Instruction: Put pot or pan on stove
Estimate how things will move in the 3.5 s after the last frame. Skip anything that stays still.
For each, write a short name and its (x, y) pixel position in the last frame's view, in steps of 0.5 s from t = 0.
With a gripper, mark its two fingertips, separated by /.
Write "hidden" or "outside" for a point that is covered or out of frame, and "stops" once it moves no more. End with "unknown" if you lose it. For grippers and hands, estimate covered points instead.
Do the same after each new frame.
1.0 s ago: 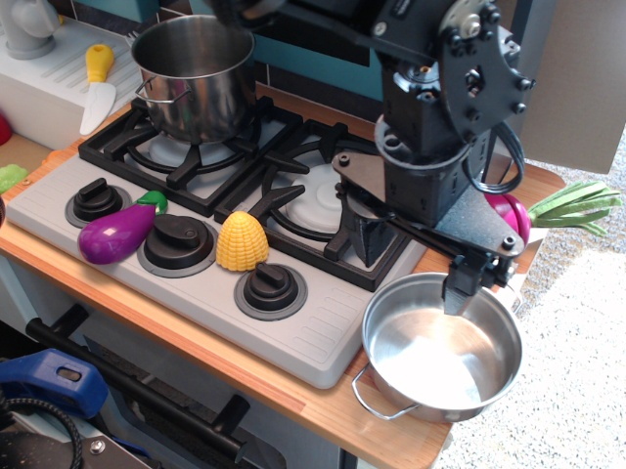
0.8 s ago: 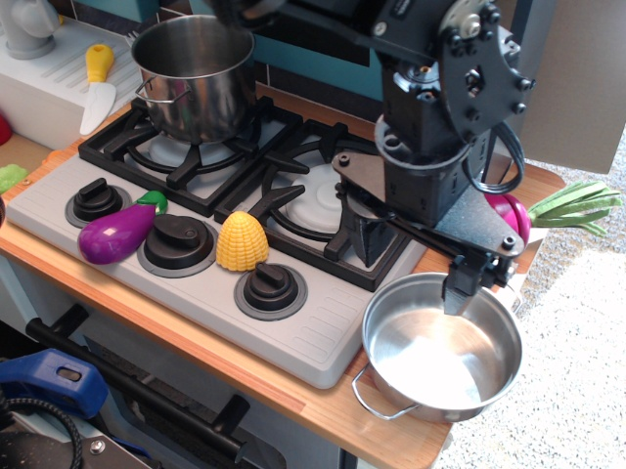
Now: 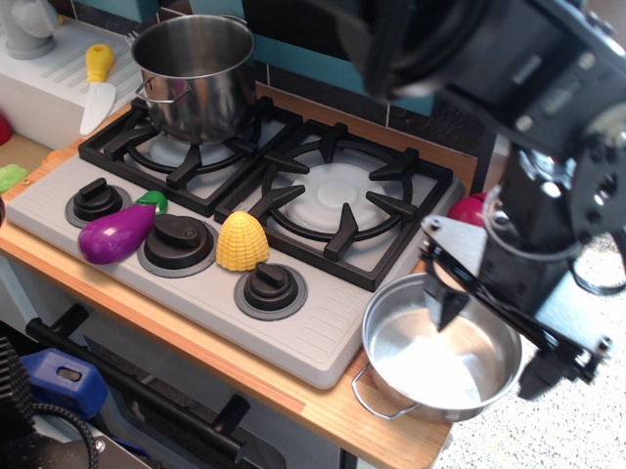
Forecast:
shallow steel pot: (440, 350) (440, 350) (440, 350) (434, 356) (421, 344) (381, 245) (351, 184) (341, 159)
black robot gripper: (439, 331)/(524, 398) (447, 372)/(523, 445) (433, 389)/(499, 456) (457, 411)/(483, 442) (460, 396)/(475, 412) (414, 294)/(422, 311) (378, 229)/(382, 246) (360, 198)/(364, 216)

